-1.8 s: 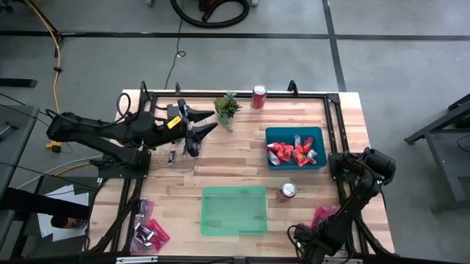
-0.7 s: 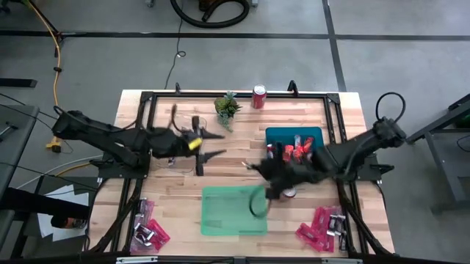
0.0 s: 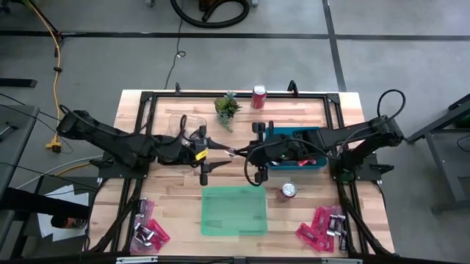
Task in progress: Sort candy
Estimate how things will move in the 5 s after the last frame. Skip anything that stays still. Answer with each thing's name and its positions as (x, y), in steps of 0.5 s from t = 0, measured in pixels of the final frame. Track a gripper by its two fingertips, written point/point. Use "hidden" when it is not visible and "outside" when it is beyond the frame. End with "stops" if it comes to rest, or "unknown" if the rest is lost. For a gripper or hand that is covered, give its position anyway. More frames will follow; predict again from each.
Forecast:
brown and silver wrapped chocolate: (231, 153) (234, 153) (234, 154) (229, 141) (212, 143) (192, 150) (184, 153) stops
robot's left gripper: (231, 149)/(231, 161) (235, 150)/(235, 161) (235, 152)/(235, 158) (232, 144)/(232, 145) (187, 135)/(187, 135) (181, 143)/(181, 143) (183, 148)/(183, 148) (182, 141)/(187, 143) (197, 128)/(201, 131) (202, 119)/(204, 122) (203, 121)/(204, 125)
robot's right gripper: (237, 152)/(237, 152) (237, 151)/(237, 151) (236, 158)/(236, 158) (239, 153)/(240, 150) (270, 145)/(276, 132) (271, 148)/(277, 135) (271, 148)/(277, 135) (271, 150)/(276, 137) (303, 201)/(307, 188) (326, 234)/(334, 222) (328, 239)/(334, 228)

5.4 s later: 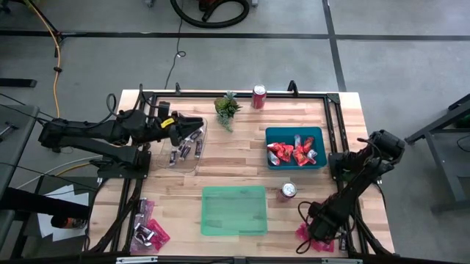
brown and silver wrapped chocolate: hidden hidden hidden hidden hidden hidden (255, 169) (236, 168) (229, 167) (217, 154) (198, 134)
robot's left gripper: (203, 119)/(204, 123) (202, 116)/(203, 120) (201, 115)/(202, 119) (201, 115)/(202, 119) (201, 114)/(201, 118) (206, 121)/(206, 130) (227, 153)/(226, 165) (228, 160)/(227, 171) (231, 164)/(229, 173) (226, 161)/(226, 161) (193, 139)/(193, 139)
robot's right gripper: (332, 232)/(338, 221) (334, 223)/(336, 219) (333, 224)/(334, 222) (329, 228)/(334, 218) (335, 223)/(335, 222) (305, 198)/(305, 198) (245, 170)/(245, 170) (233, 171)/(233, 171) (233, 172)/(233, 172) (237, 161)/(237, 154) (274, 150)/(278, 139)

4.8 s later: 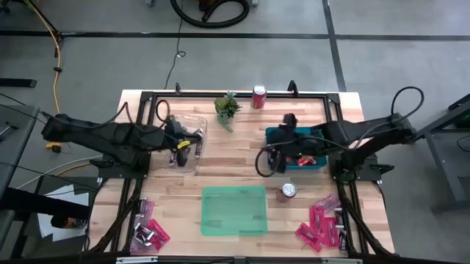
brown and silver wrapped chocolate: (198, 134) hidden hidden (188, 158) stops
brown and silver wrapped chocolate: (339, 218) (339, 218) (339, 218) (339, 218) hidden hidden hidden (257, 155) (234, 145) (213, 137) (204, 135)
robot's left gripper: (201, 138)/(201, 138) (187, 149)/(187, 149) (189, 149)/(192, 151) (204, 141)/(209, 145) (209, 132)/(213, 136) (209, 128)/(213, 132) (201, 110)/(204, 117) (200, 109)/(202, 118) (217, 127)/(215, 139) (218, 125)/(218, 137) (217, 130)/(217, 132)
robot's right gripper: (262, 148)/(265, 136) (284, 157)/(289, 147) (294, 165)/(298, 156) (312, 202)/(315, 193) (338, 225)/(341, 215) (337, 222)/(340, 212) (337, 218)/(338, 217) (285, 179)/(285, 179) (228, 137)/(228, 137) (213, 135)/(213, 135) (211, 132)/(211, 131)

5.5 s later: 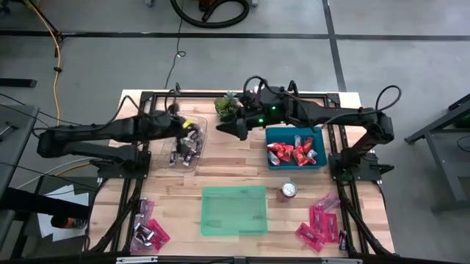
brown and silver wrapped chocolate: (195, 133) (192, 142) (189, 149) hidden hidden hidden hidden (190, 147) (190, 147) hidden hidden
brown and silver wrapped chocolate: (343, 241) (343, 241) (343, 241) (343, 241) (343, 241) (343, 241) (342, 241) hidden hidden hidden (222, 141)
robot's left gripper: (199, 126)/(199, 126) (181, 147)/(181, 147) (179, 141)/(183, 145) (204, 137)/(208, 142) (204, 144)/(207, 150) (204, 144)/(207, 151) (203, 144)/(207, 152) (197, 137)/(199, 144) (192, 127)/(195, 136) (218, 141)/(220, 152) (220, 135)/(223, 146)
robot's right gripper: (216, 127)/(220, 120) (242, 136)/(248, 127) (287, 148)/(292, 134) (312, 183)/(311, 167) (333, 242)/(337, 229) (341, 239)/(345, 226) (344, 238)/(346, 230) (348, 236)/(348, 236) (295, 178)/(295, 178) (239, 137)/(239, 137) (231, 136)/(231, 136)

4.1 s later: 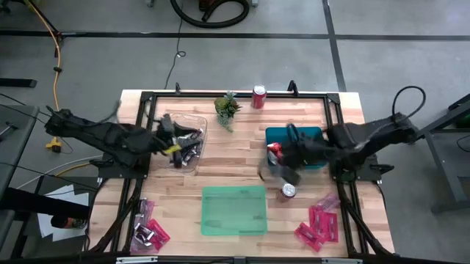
brown and silver wrapped chocolate: hidden hidden (222, 141) (216, 135) (198, 130) hidden hidden (178, 157) stops
robot's left gripper: (197, 130)/(200, 140) (220, 138)/(223, 149) (219, 133)/(224, 144) (223, 137)/(224, 139) (195, 129)/(195, 130) (178, 155)/(178, 155) (180, 155)/(185, 159) (168, 180)/(174, 185) (144, 200)/(150, 209) (140, 201)/(146, 209) (141, 203)/(144, 207)
robot's right gripper: (282, 163)/(282, 163) (237, 138)/(237, 138) (231, 138)/(231, 138) (229, 138)/(230, 138) (249, 133)/(255, 126) (260, 140)/(268, 131) (261, 140)/(268, 131) (262, 147)/(268, 137) stops

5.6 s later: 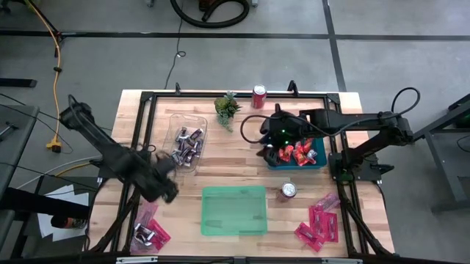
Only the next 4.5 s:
robot's left gripper: (173, 187)/(173, 187) (180, 131)/(180, 131) (189, 141)/(189, 141) (186, 145)/(186, 145) (184, 140)/(189, 144) (186, 173)/(192, 179) (143, 227)/(146, 238) (146, 226)/(151, 235) (149, 230)/(149, 231) (189, 180)/(189, 180)

